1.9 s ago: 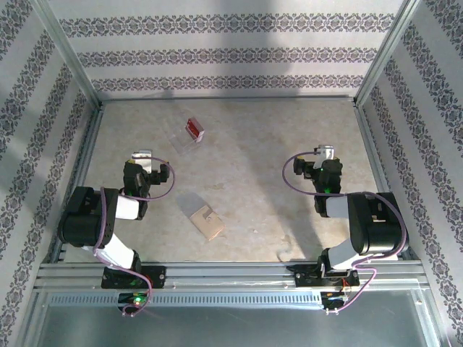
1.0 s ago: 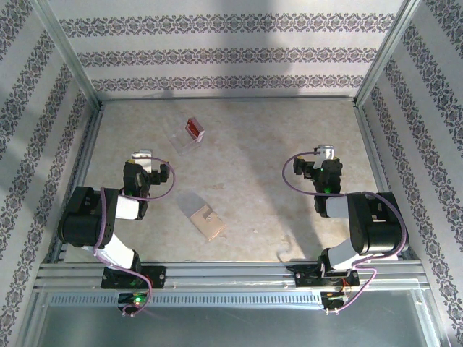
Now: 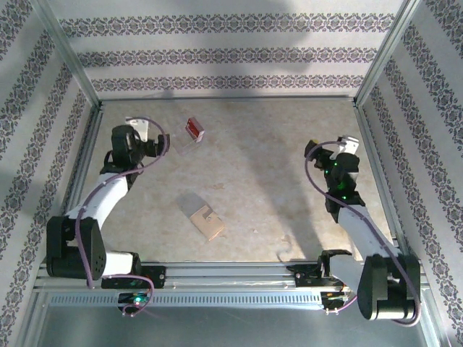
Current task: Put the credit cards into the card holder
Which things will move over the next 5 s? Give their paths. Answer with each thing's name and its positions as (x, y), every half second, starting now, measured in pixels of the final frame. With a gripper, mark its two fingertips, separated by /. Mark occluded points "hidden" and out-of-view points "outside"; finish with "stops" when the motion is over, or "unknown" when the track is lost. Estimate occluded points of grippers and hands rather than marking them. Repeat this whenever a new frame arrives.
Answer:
clear stand with red cards: (187, 136) (187, 136) (187, 136) (187, 136) (187, 136) (189, 136) (193, 138) (200, 142) (215, 147) (244, 160) (268, 166)
robot's left gripper: (140, 132)/(165, 136) (137, 150)/(163, 153) (135, 157)/(161, 160) (135, 157)/(161, 160) (136, 158)/(161, 161) (136, 159)/(161, 162) (136, 159)/(162, 162) (138, 159)/(163, 162) (138, 158)/(163, 161) (139, 159)/(164, 161) (152, 159)/(174, 165)
robot's right gripper: (315, 141)/(339, 149) (266, 139)/(288, 151) (214, 144)/(231, 155) (188, 143)/(203, 152) (183, 145)/(195, 153) (189, 143)/(199, 150) (194, 146)/(203, 152) (209, 150)/(215, 152) (226, 155)/(226, 155) (256, 169)/(256, 169) (283, 180)/(283, 180)

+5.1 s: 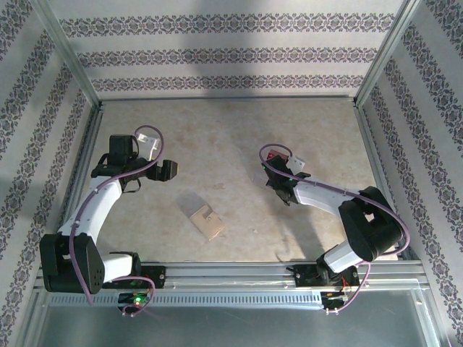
beige card holder wallet: (207, 222) (207, 222) (207, 222) (207, 222) (207, 222) (208, 219) (209, 210) (211, 198) (212, 186) (212, 181) (211, 177)
robot's left gripper: (155, 161)/(176, 167) (171, 171)/(189, 184) (184, 202)/(194, 212) (191, 211)/(199, 216) (196, 213)/(201, 215) (199, 215)/(200, 215) (200, 191)/(200, 191) (202, 174)/(202, 174) (204, 177)/(204, 177) (204, 176)/(204, 180) (196, 159)/(205, 172)
robot's right gripper: (282, 180)/(283, 180) (279, 173)/(288, 177) (274, 172)/(299, 179) (265, 185)/(288, 188) (264, 187)/(286, 189) (263, 188)/(284, 190) (241, 198)/(259, 194) (220, 203)/(231, 190) (219, 196)/(225, 185) (212, 192)/(212, 192) (214, 185)/(214, 185)

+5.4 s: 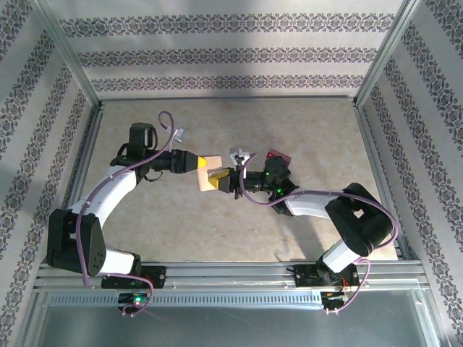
beige card holder wallet: (210, 173) (206, 172) (199, 168) (197, 170) (197, 171) (196, 171) (196, 172) (198, 173) (198, 172) (201, 176) (205, 184)
robot's left gripper: (202, 162)/(206, 163) (205, 159)/(205, 159) (198, 152)/(198, 153) (195, 157)/(196, 157) (196, 159)/(197, 159) (196, 159)/(197, 159) (196, 160)/(197, 160) (197, 161)/(198, 161) (198, 161)/(199, 161) (199, 160)/(199, 160) (202, 168)/(203, 168)
robot's right gripper: (210, 180)/(210, 179) (207, 177)/(207, 177) (216, 174)/(224, 169) (215, 165)/(224, 164) (201, 168)/(209, 168) (197, 169)/(206, 170) (193, 173)/(203, 173) (192, 174)/(200, 174) (199, 173)/(207, 173) (203, 172)/(205, 172) (220, 176)/(227, 176)

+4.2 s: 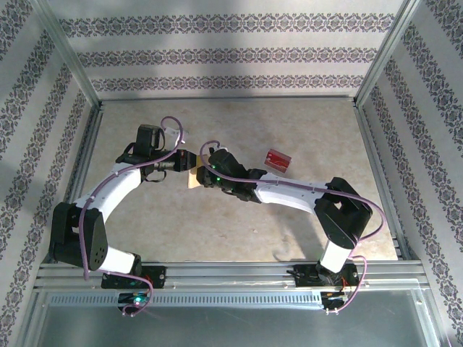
beige card holder wallet: (198, 172) (203, 179) (207, 186) (210, 191) (214, 197) (216, 201) (216, 201) (216, 201) (216, 199) (217, 197) (218, 194)
robot's left gripper: (199, 160)/(199, 161) (199, 161)/(200, 161) (211, 179)/(212, 179) (216, 191)/(224, 190) (195, 170)/(212, 174) (188, 175)/(202, 188) (199, 188)/(208, 206) (203, 194)/(210, 214) (205, 197)/(209, 214) (204, 198)/(207, 207) (196, 181)/(205, 194)
robot's right gripper: (201, 172)/(207, 173) (213, 172)/(213, 172) (227, 175)/(235, 176) (226, 190)/(228, 190) (221, 195)/(222, 196) (223, 197)/(223, 197) (234, 203)/(234, 203) (237, 204)/(237, 204) stops

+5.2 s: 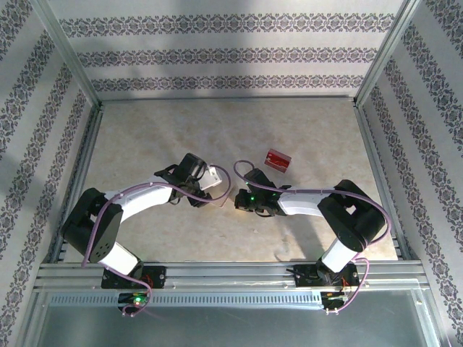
robot's left gripper: (200, 182)/(208, 197) (211, 181)/(212, 202) (215, 180)/(211, 202) (217, 176)/(216, 188) (214, 177)/(214, 177) (213, 185)/(213, 185) (206, 200)/(206, 200) (196, 187)/(204, 190) (201, 183)/(201, 183) (201, 192)/(201, 192) (208, 186)/(212, 188)
robot's right gripper: (238, 203)/(238, 203) (235, 201)/(235, 201) (234, 201)/(235, 201) (235, 201)/(235, 201) (235, 201)/(235, 201) (242, 204)/(243, 205) (226, 189)/(226, 189) (214, 185)/(215, 185) (212, 187)/(212, 187) (215, 184)/(215, 184) (234, 198)/(234, 198)

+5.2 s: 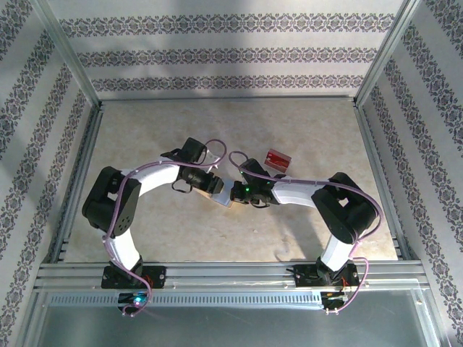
robot's left gripper: (214, 187)/(221, 189) (214, 192)/(219, 195) (215, 193)/(218, 194) (215, 193)/(218, 194) (209, 189)/(213, 190) (204, 189)/(208, 190) (204, 189)/(208, 190) (198, 186)/(203, 186) (198, 187)/(202, 188) (208, 199)/(210, 199) (208, 199)/(210, 199)
robot's right gripper: (233, 196)/(233, 197) (232, 196)/(232, 196) (232, 195)/(232, 195) (230, 195)/(230, 195) (230, 195)/(230, 195) (226, 192)/(226, 192) (216, 186)/(216, 187) (209, 184)/(209, 184) (208, 185)/(208, 185) (208, 185)/(208, 185) (214, 176)/(215, 176)

